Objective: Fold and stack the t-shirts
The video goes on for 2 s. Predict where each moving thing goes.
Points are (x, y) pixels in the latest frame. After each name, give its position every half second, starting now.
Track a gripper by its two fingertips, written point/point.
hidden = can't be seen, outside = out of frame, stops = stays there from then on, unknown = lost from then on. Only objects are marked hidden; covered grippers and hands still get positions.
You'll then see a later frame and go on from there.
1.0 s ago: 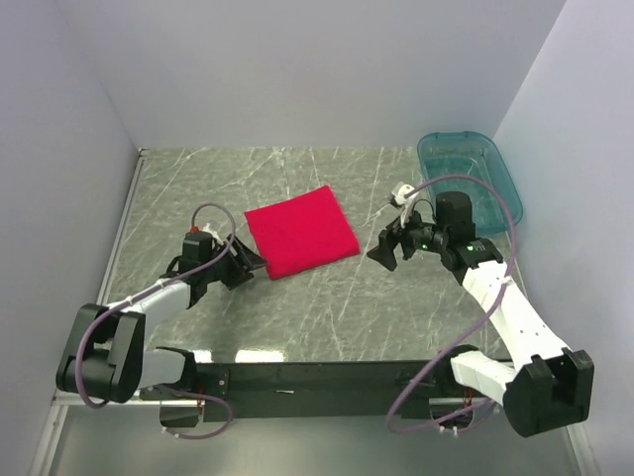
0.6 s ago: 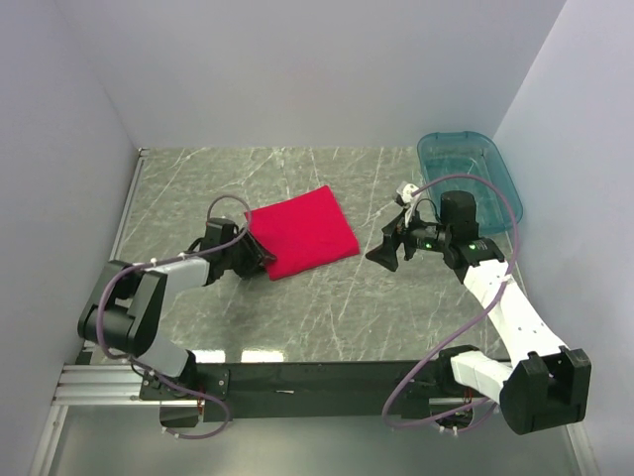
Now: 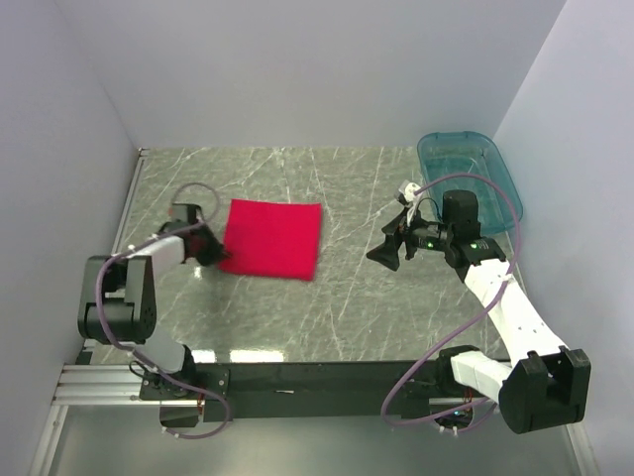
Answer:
folded red t-shirt: (271, 239) (200, 231) (173, 230) stops
robot's left gripper: (228, 256)/(228, 256) (155, 245)/(155, 245) (104, 238)/(128, 218) (179, 209)/(204, 199) (186, 224)/(221, 228)
robot's right gripper: (367, 253)/(381, 230) (367, 255)/(380, 232) (369, 255)/(383, 232) (421, 225)/(458, 212) (461, 233)/(501, 242)

